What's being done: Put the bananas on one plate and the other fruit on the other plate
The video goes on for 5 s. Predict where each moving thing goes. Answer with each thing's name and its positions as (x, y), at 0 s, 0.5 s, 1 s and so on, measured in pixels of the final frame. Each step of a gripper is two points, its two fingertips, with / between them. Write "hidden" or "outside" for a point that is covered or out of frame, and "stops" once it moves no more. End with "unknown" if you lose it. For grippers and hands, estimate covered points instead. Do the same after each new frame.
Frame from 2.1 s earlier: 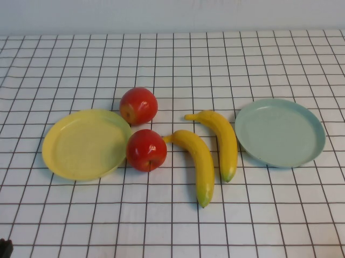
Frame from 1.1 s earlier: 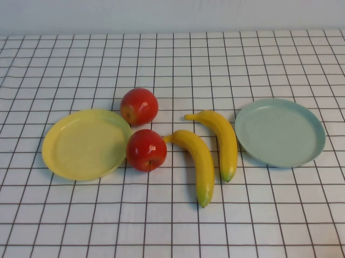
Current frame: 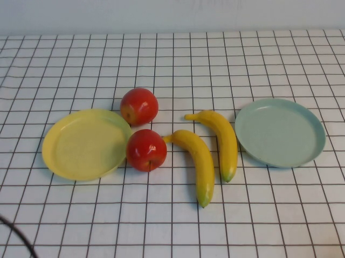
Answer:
red apple: (146, 150) (146, 150) (146, 149) (147, 146) (146, 141) (147, 142) (149, 145) (142, 153) (141, 154) (141, 153) (144, 150)
robot's left gripper: outside (69, 131)/(73, 132) (134, 140)/(164, 159) (146, 131)/(173, 150) (144, 128)/(171, 145) (147, 131)/(175, 147) (149, 136)/(173, 148) (141, 148)/(163, 160) (132, 141)/(160, 160) (137, 132)/(160, 156) (137, 139)/(159, 162)

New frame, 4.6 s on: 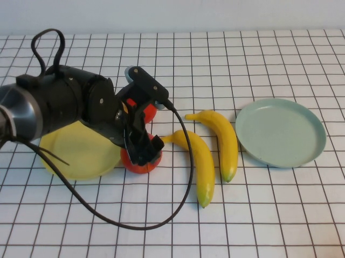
red apple: (141, 153) (145, 149) (118, 119) (77, 134) (67, 137) (72, 140) (74, 140) (75, 138) (77, 141) (72, 145) (65, 149)
robot's left gripper: (135, 132)/(158, 156) (138, 138)/(159, 160) (117, 101)/(142, 119) (56, 133)/(81, 142) (56, 128)/(81, 137) (60, 125)/(90, 136) (51, 84)/(68, 87) (5, 109)/(5, 109) outside outside outside

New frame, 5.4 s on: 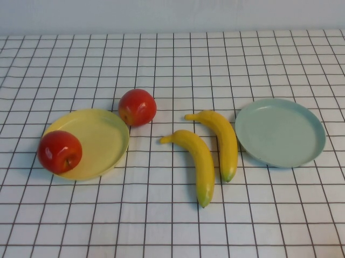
robot's left gripper: outside outside outside outside outside outside outside outside outside outside (48, 72)/(88, 82)

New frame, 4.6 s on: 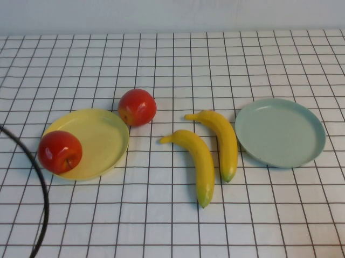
red apple: (137, 108) (137, 108) (138, 107) (141, 105) (133, 101) (104, 107) (96, 121) (105, 125) (107, 129) (107, 133) (107, 135)
robot's left gripper: outside (75, 68)/(112, 79) (127, 89)/(156, 102) (134, 98)/(161, 110) (130, 78)/(155, 89) (82, 111)/(111, 118) (79, 117)/(108, 122) (79, 110)/(111, 118) (60, 70)/(62, 70) outside outside

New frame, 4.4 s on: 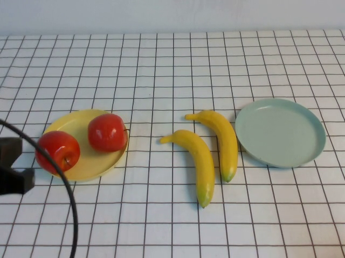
red apple: (107, 133) (107, 135) (107, 136) (105, 141) (103, 144) (105, 140) stops
robot's left gripper: (16, 145)/(17, 145) outside outside (7, 250)/(8, 250) stops
robot's right gripper: outside outside outside outside outside outside outside outside (240, 128)/(243, 127) (188, 149)/(209, 139) (188, 160)/(209, 150)

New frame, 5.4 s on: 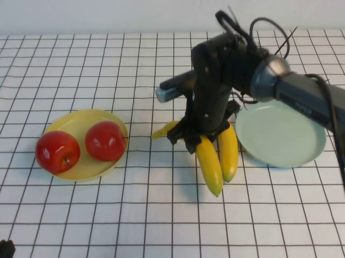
yellow banana: (198, 150) (284, 122) (307, 119) (293, 124) (289, 125) stops
yellow banana: (222, 139) (222, 139) (222, 139) (222, 139) (217, 138) (217, 131) (247, 126) (267, 129) (270, 136) (271, 139) (271, 139)
robot's right gripper: (190, 150)/(205, 143) (289, 91)/(308, 85) (286, 121)/(305, 116) (243, 91)/(264, 82) (204, 131)/(223, 122) (207, 134)/(221, 127) (239, 99)/(253, 92) (262, 135)/(280, 126) (275, 53)/(279, 52) outside outside

